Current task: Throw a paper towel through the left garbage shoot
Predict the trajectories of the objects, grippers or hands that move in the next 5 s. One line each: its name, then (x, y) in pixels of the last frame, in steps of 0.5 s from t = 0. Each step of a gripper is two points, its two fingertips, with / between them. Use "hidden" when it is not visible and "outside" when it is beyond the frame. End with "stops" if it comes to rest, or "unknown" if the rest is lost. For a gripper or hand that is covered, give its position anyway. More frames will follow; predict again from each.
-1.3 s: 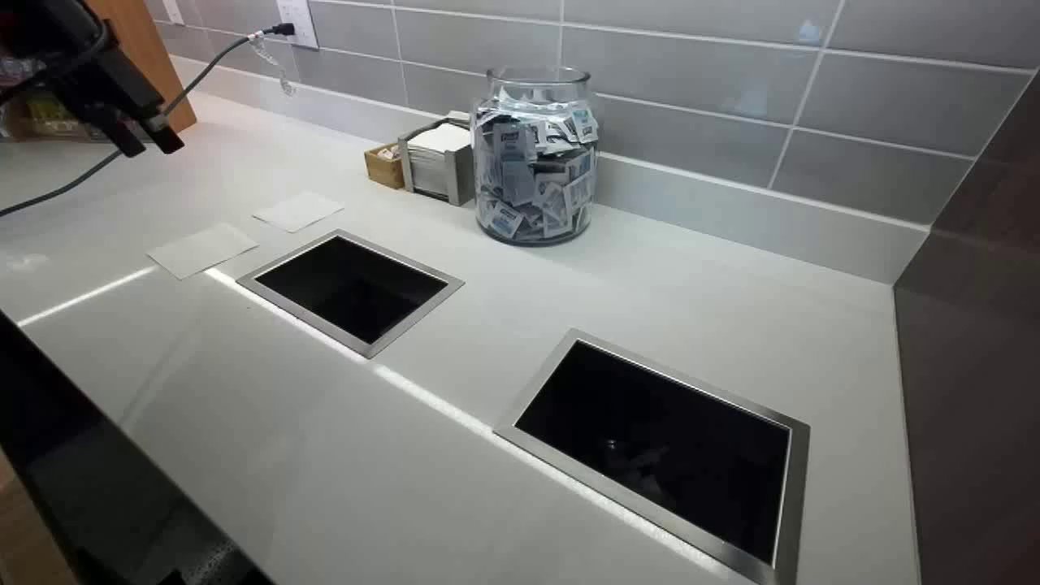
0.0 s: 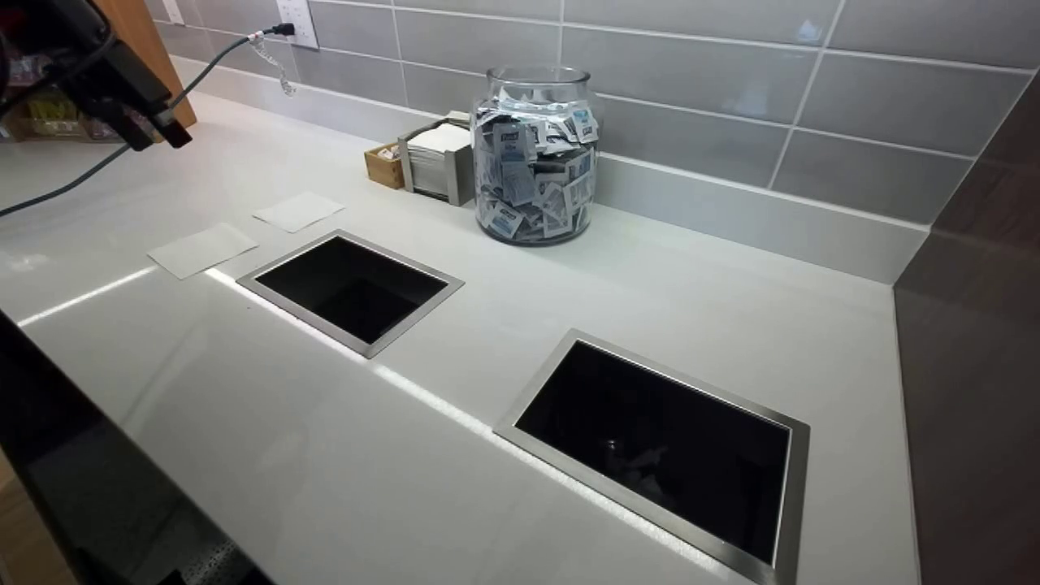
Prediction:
gripper: (184, 145)/(147, 149) (256, 121)/(217, 118) (268, 172)/(230, 162) (272, 179)/(235, 168) (287, 190)/(252, 175) (301, 199)/(265, 184) (297, 217)/(262, 203) (296, 220)/(278, 214) (290, 217)/(290, 217) (296, 214)/(284, 210) (303, 213)/(273, 204)

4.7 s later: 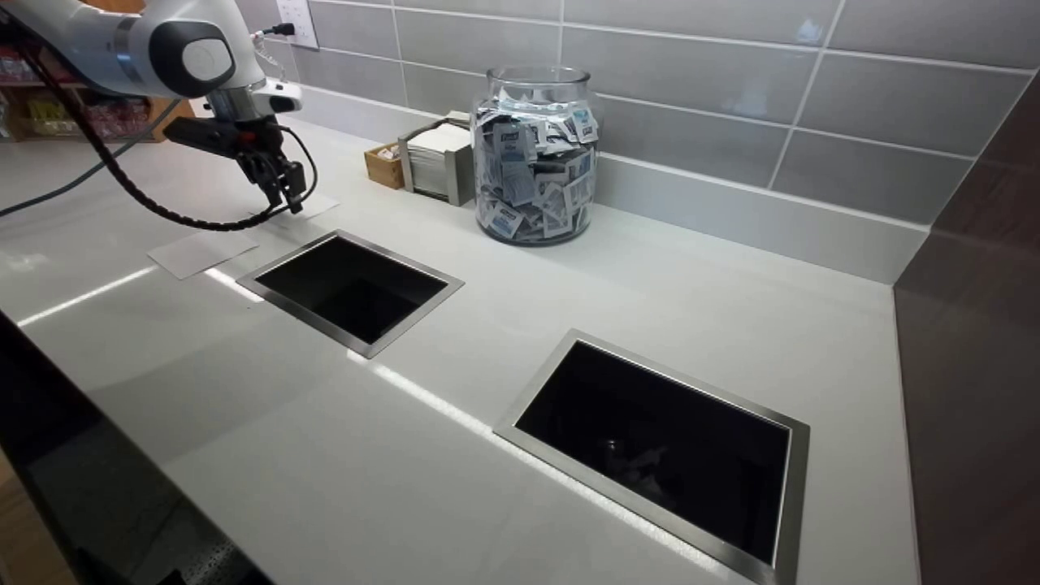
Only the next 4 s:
white paper towel: (292, 208) (294, 209) (298, 206) (297, 193) (284, 172) (294, 180) (313, 202) (323, 215) hidden
gripper: (298, 212)/(279, 206) (305, 215)/(272, 205) (302, 216)/(286, 211) (295, 206)/(295, 206) (278, 172)/(278, 172) (284, 193)/(284, 192) (308, 217)/(308, 217) (317, 215)/(313, 206) (315, 202)/(303, 184)

